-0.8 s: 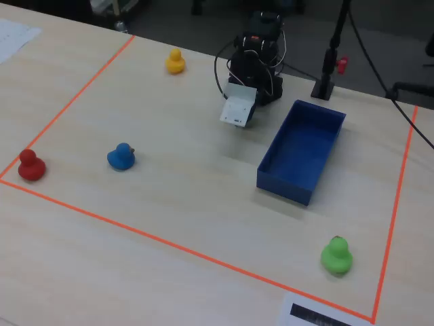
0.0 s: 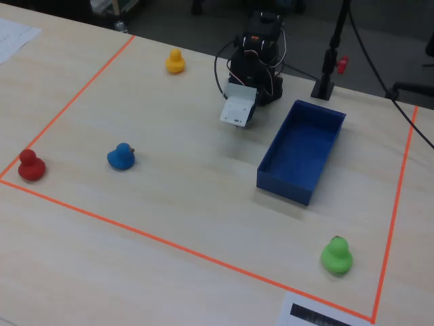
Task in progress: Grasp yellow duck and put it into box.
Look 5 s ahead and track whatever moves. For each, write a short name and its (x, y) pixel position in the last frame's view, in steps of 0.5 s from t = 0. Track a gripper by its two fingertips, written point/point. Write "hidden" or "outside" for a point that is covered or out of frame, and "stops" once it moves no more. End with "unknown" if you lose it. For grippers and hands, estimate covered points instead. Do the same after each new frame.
black robot gripper: (237, 126)/(241, 126) (237, 126)/(241, 126) (237, 126)/(241, 126) (237, 126)/(241, 126) (235, 125)/(239, 126) (183, 99)/(187, 101) (142, 78)/(145, 81) outside (171, 19)/(189, 11) (165, 38)/(184, 27) (163, 53)/(181, 41)

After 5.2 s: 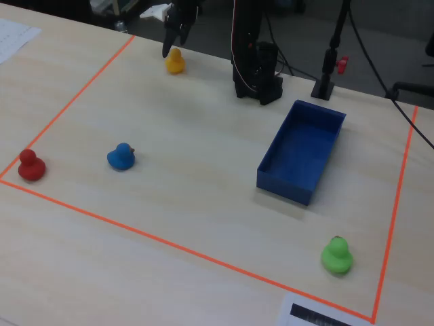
yellow rubber duck: (175, 62) (173, 58) (170, 53) (158, 52) (217, 98) (300, 103) (302, 130) (300, 148) stops
black robot gripper: (164, 57)/(182, 45) (165, 50)/(177, 45) (167, 44)/(173, 44) (159, 42)/(161, 48) (212, 84)/(220, 91) (290, 93)/(302, 94) (292, 124)/(307, 125) (272, 128)/(289, 131) (259, 127)/(272, 130) (248, 127)/(256, 129) (239, 127)/(244, 128)

